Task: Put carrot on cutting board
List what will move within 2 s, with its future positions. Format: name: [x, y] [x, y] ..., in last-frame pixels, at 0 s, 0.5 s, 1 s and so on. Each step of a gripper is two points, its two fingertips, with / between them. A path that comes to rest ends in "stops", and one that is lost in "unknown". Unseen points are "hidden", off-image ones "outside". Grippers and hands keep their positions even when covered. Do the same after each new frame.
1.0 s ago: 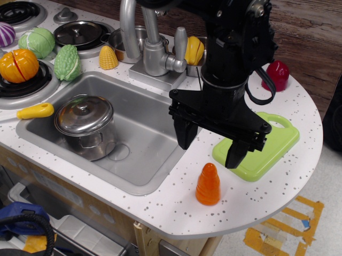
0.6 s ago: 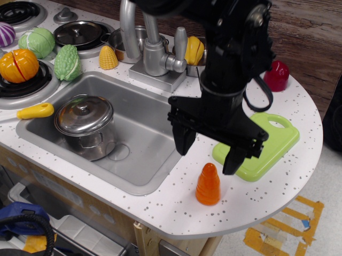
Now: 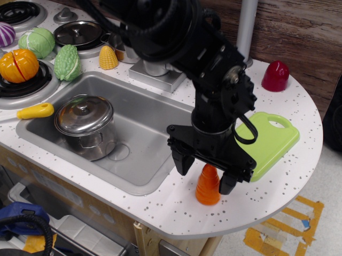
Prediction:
orange toy carrot: [208, 186] [210, 175] [234, 135] [261, 118] [263, 127]
black gripper: [182, 174]/[224, 194] [194, 173]/[222, 186] [219, 134]/[247, 145] [246, 119]/[273, 129] [247, 117]/[281, 130]

